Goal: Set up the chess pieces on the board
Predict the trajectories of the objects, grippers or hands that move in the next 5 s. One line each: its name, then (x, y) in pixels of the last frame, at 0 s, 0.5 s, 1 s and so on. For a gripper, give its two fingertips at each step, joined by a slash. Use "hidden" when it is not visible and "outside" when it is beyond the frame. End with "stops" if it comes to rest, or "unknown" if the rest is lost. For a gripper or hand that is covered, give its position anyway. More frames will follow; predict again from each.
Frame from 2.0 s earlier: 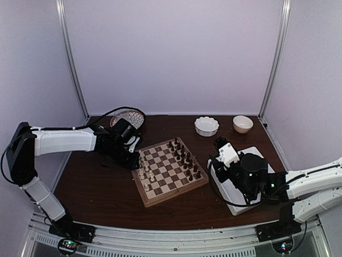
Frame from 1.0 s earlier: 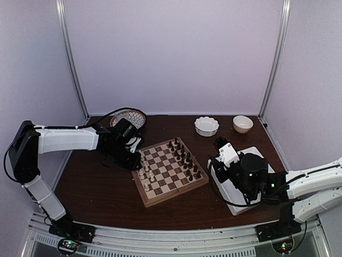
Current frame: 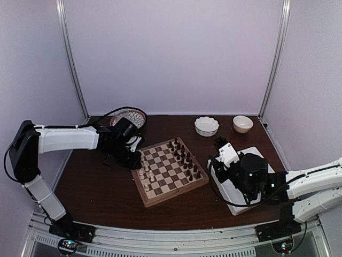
robot's left gripper: (138, 167)/(140, 167) (136, 166)/(140, 167) (133, 158)/(138, 159) (132, 156)/(137, 157) (127, 161)/(129, 161) (128, 172)/(128, 172) (128, 172)/(128, 172) (128, 169)/(128, 169) (133, 174)/(133, 174) stops
robot's right gripper: (210, 155)/(220, 149) (210, 156)/(219, 149) (210, 157)/(220, 150) (210, 156)/(220, 149) (220, 150)/(231, 145) stops

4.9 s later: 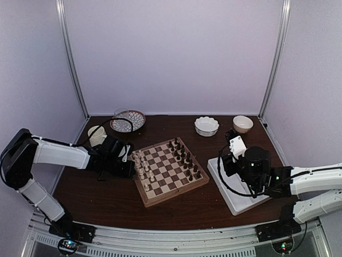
white chess piece: hidden hidden hidden hidden hidden (234, 169) hidden hidden hidden (235, 153) (228, 162)
white chess pawn: hidden hidden hidden hidden hidden (232, 166) hidden hidden hidden (234, 156) (229, 162)
robot's left gripper: (135, 172)/(135, 172) (135, 171)/(135, 171) (136, 171)/(136, 171) (136, 171)/(136, 171) (126, 162)/(126, 162) (118, 147)/(130, 148) (112, 148)/(126, 150) (117, 150)/(129, 152) (119, 152)/(131, 155) (122, 152)/(133, 155) (135, 156)/(144, 160)
robot's right gripper: (220, 151)/(230, 146) (220, 151)/(230, 146) (220, 151)/(230, 146) (221, 150)/(231, 145) (223, 151)/(235, 146) (236, 159)/(240, 159) (235, 166)/(239, 166) (233, 171)/(238, 171) (235, 168)/(237, 168) (239, 160)/(242, 160) (236, 158)/(238, 158)

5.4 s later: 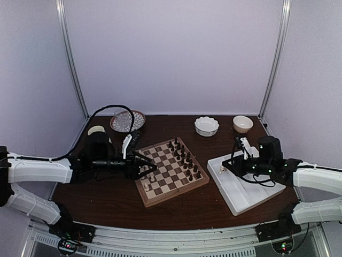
white chess piece: (221, 170) (223, 175) (224, 181) stops
white chess pawn: (224, 169) (224, 171) (224, 175) (226, 176) stops
robot's right gripper: (223, 163)/(224, 163) (233, 162)/(235, 161) (236, 164)/(242, 163) (226, 171)/(231, 170) (236, 166)/(241, 166) (236, 170)/(242, 169) (235, 173)/(241, 171) (234, 175)/(241, 173) (237, 172)/(243, 170) (231, 169)/(237, 169) (231, 169)/(237, 168)

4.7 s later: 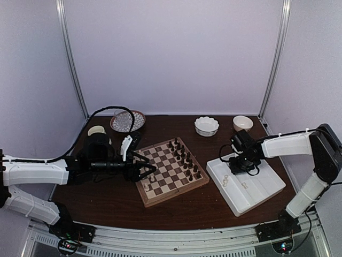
white chess piece: (225, 183) (225, 183) (225, 183) (225, 183) (225, 183) hidden hidden (207, 162) (193, 169) (176, 179) (175, 180)
white chess pawn: (226, 178) (226, 178) (226, 178) (226, 178) (226, 178) hidden hidden (210, 163) (197, 171) (180, 181) hidden
robot's left gripper: (149, 161)/(156, 169) (149, 162)/(156, 170) (150, 162)/(156, 170) (150, 161)/(157, 169) (150, 161)/(157, 169) (150, 161)/(157, 169) (150, 161)/(157, 169) (153, 164)/(159, 172) (163, 171)/(166, 177) (171, 177)/(173, 182) (174, 179)/(175, 181)
robot's right gripper: (232, 170)/(237, 169) (232, 169)/(237, 168) (232, 160)/(238, 159) (229, 160)/(234, 159) (222, 172)/(228, 172) (224, 181)/(231, 181) (223, 179)/(226, 180) (221, 166)/(224, 165) (186, 185)/(188, 183) (176, 185)/(178, 182) (174, 185)/(176, 182)

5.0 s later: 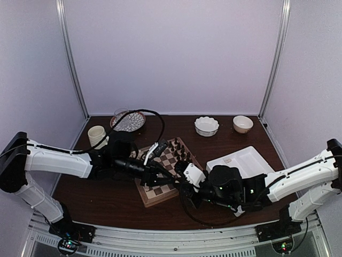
white chess piece: (175, 180) (174, 180) (173, 180) (173, 179) (173, 178) (173, 177) (169, 181) (165, 187) (162, 191) hidden hidden
white chess pawn: hidden hidden (177, 185) (177, 184) (177, 182) (177, 181) (185, 171) (195, 158) (201, 150) hidden hidden
robot's left gripper: (174, 179)/(175, 181) (174, 180)/(175, 181) (171, 177)/(171, 178) (169, 174)/(169, 176) (169, 173)/(169, 175) (169, 173)/(169, 175) (169, 173)/(169, 174) (164, 174)/(164, 176) (157, 191)/(158, 193) (158, 192)/(159, 194) (155, 190)/(156, 193)
robot's right gripper: (174, 185)/(176, 182) (173, 188)/(181, 178) (179, 192)/(186, 183) (174, 188)/(180, 181) (175, 186)/(178, 183) (174, 187)/(178, 182) (176, 185)/(177, 183) (198, 174)/(199, 173) (197, 150)/(198, 149) (188, 151)/(190, 151) (191, 156)/(192, 156)

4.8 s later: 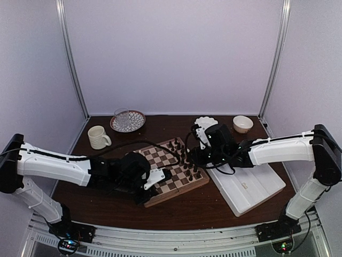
white chess pawn: hidden hidden hidden hidden hidden hidden hidden (149, 184) (146, 193) (145, 194) (143, 193)
robot's left gripper: (156, 191)/(157, 193) (152, 191)/(153, 193) (151, 190)/(152, 193) (151, 190)/(152, 192) (151, 189)/(153, 194) (149, 185)/(153, 193) (138, 175)/(144, 190) (140, 181)/(144, 198) (145, 188)/(147, 203) (145, 191)/(146, 199) (145, 190)/(146, 198)
robot's right gripper: (189, 154)/(191, 154) (191, 155)/(193, 155) (191, 154)/(192, 153) (191, 154)/(192, 153) (191, 154)/(192, 154) (188, 155)/(189, 155) (167, 163)/(168, 163) (153, 188)/(153, 186) (150, 195)/(151, 194) (149, 196)/(149, 194) (147, 196)/(148, 195)

